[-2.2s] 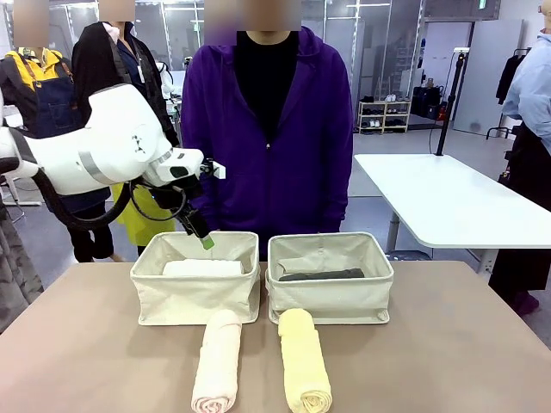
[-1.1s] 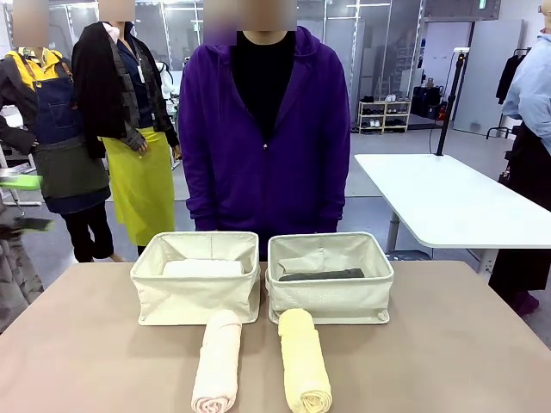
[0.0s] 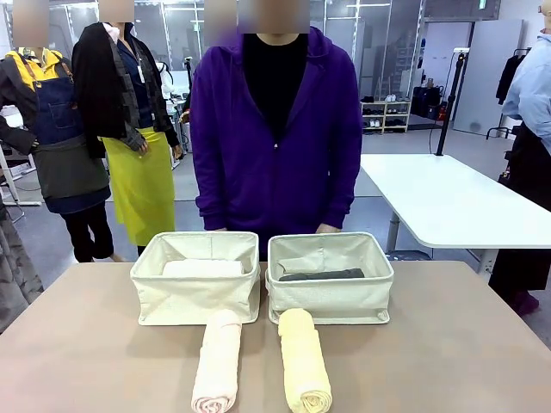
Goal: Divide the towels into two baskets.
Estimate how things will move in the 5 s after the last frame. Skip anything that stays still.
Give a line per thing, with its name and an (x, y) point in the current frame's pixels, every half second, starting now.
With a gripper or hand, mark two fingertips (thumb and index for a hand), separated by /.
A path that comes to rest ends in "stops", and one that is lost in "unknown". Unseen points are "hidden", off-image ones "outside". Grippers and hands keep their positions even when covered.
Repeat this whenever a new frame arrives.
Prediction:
hand on the left: (227, 256)/(221, 267) (238, 254)/(232, 265) (239, 254)/(233, 265) (234, 254)/(228, 265) (225, 252)/(219, 263) (221, 253)/(215, 264) stops
hand on the right: (316, 245)/(322, 257) (330, 224)/(340, 241) (330, 222)/(341, 241) (328, 222)/(338, 241) (323, 219)/(333, 240) (319, 220)/(331, 240) stops
robot's right gripper: outside outside outside (549, 322)/outside (454, 332)/(440, 316) (382, 326)/(352, 316) (341, 356)/(303, 349) (324, 362)/(287, 355) (309, 368)/(283, 364) (298, 368)/(292, 367) (303, 366)/(289, 364)

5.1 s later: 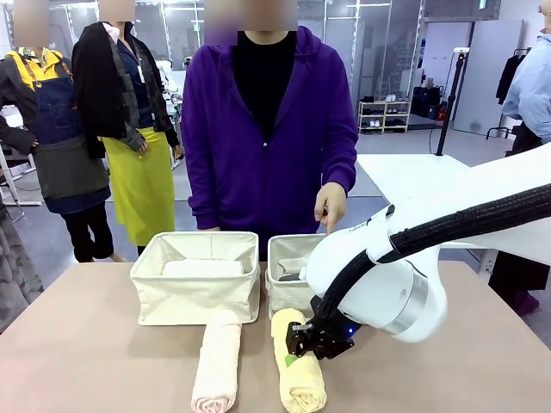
rolled yellow towel: (298, 361) (298, 359) (309, 345) (327, 307) (333, 263) (329, 247) (325, 231) (330, 250) (332, 262) (330, 264) (328, 265)
hand on the right: (318, 220)/(328, 239) (318, 221)/(328, 240) (318, 222)/(328, 240) (317, 221)/(328, 240) (317, 222)/(329, 240) (316, 223)/(327, 241) (316, 224)/(326, 242) (315, 239)/(323, 253) (314, 248)/(321, 260) stops
robot's right gripper: (303, 366)/(289, 364) (303, 366)/(289, 364) (315, 349)/(300, 349) (339, 301)/(326, 310) (343, 265)/(336, 276) (343, 255)/(338, 267) (329, 227)/(333, 238) (334, 253)/(339, 263) (336, 254)/(340, 268) (334, 250)/(341, 273) (333, 234)/(341, 261)

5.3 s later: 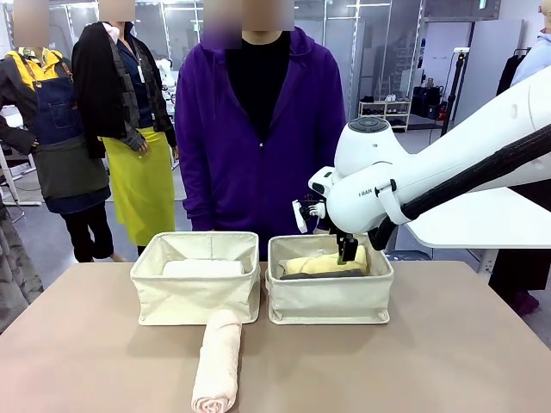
hand on the left: outside outside outside outside outside outside outside outside (235, 256)/(229, 267) (225, 255)/(219, 266) (212, 254)/(206, 265)
hand on the right: (313, 252)/(320, 263) (313, 252)/(320, 263) (313, 252)/(320, 263) (314, 252)/(321, 263) (314, 252)/(321, 263) (314, 252)/(321, 263) (318, 245)/(326, 255) (328, 224)/(334, 234) (331, 213)/(335, 228) (324, 219)/(334, 238) (321, 220)/(333, 240)
robot's right gripper: (333, 235)/(340, 262) (333, 236)/(340, 263) (333, 236)/(340, 263) (342, 215)/(347, 244) (410, 217)/(406, 244) outside outside outside outside stops

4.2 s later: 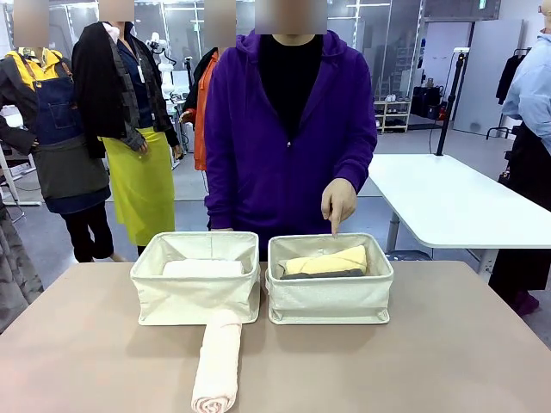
hand on the left: (233, 256)/(227, 267) (220, 255)/(214, 266) (207, 254)/(201, 265) (212, 256)/(206, 267) (215, 256)/(209, 267) (219, 256)/(213, 267) stops
robot's left gripper: outside outside (9, 256)/(34, 294) (100, 283)/(102, 318) (165, 297)/(149, 326) (198, 326)/(172, 348) (209, 340)/(181, 362) (223, 350)/(192, 370) (233, 356)/(202, 376) (235, 362)/(214, 375) (229, 367)/(224, 370)

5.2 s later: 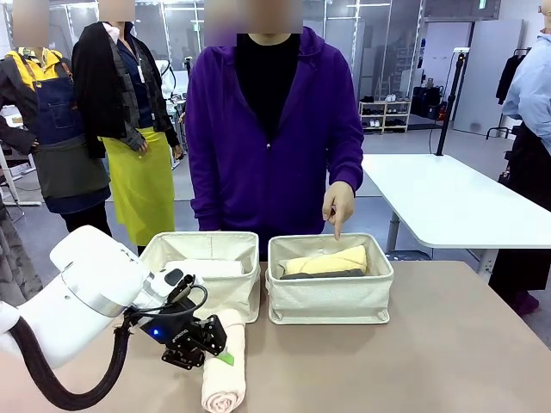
rolled pale pink towel: (225, 361) (227, 341) (225, 324) (222, 311) (237, 287) (265, 252) (294, 226) (308, 231) (314, 243) (316, 245) (315, 249)
hand on the right: (325, 219)/(337, 240) (325, 219)/(337, 240) (325, 219)/(337, 240) (325, 219)/(336, 240) (324, 219)/(335, 239) (322, 219)/(333, 239) (321, 218)/(332, 238) (320, 216)/(330, 236) (318, 223)/(327, 240) (315, 239)/(323, 251) (313, 242)/(321, 254)
robot's left gripper: (230, 365)/(224, 368) (232, 343)/(221, 346) (225, 342)/(219, 336) (212, 336)/(209, 326) (216, 326)/(215, 314) (251, 255)/(256, 243) (276, 228)/(280, 216) (299, 235)/(302, 222) (300, 249)/(302, 237) (305, 253)/(308, 232) (307, 256)/(311, 223)

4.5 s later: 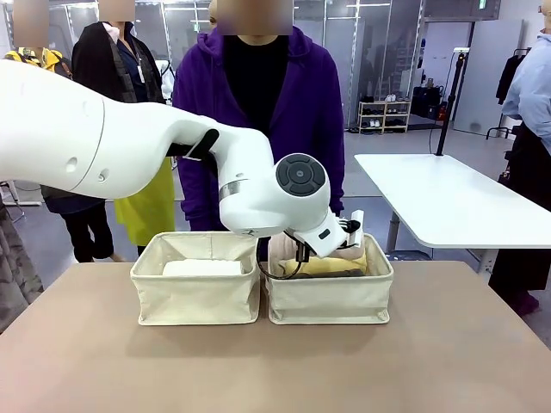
rolled pale pink towel: (316, 245) (315, 249) (314, 253) (314, 257) (313, 261) stops
hand on the right: (315, 239)/(323, 251) (313, 242)/(321, 254) (311, 245)/(319, 257) (310, 248)/(317, 260) stops
robot's left gripper: (305, 253)/(308, 232) (307, 256)/(311, 223) (308, 256)/(311, 221) (308, 257)/(311, 222) (308, 257)/(311, 222) (277, 222)/(272, 188) (275, 222)/(269, 188) (274, 223)/(266, 190) (273, 225)/(263, 192) (251, 213)/(221, 198) (193, 181)/(164, 203)

